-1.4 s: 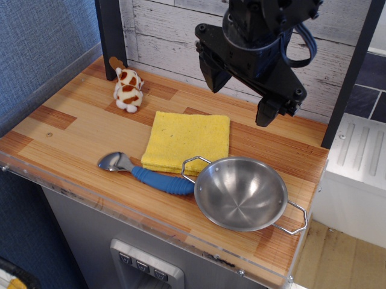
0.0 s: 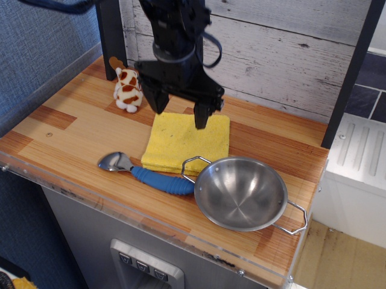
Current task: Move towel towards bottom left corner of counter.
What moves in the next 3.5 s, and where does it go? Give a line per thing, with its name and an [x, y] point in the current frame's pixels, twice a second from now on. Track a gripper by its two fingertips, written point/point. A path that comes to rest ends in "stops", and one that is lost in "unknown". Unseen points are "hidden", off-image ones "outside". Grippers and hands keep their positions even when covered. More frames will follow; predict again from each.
yellow folded towel: [187, 143] [187, 143] [184, 143] [178, 142] [155, 138] [113, 138] [93, 140] [84, 142]
black robot gripper: [159, 113]/[200, 128] [168, 135]/[207, 151] [169, 144]/[207, 158] [163, 144]/[200, 156] [139, 143]/[177, 152] [97, 143]/[137, 149] [66, 148]/[109, 151] [46, 148]/[93, 149]

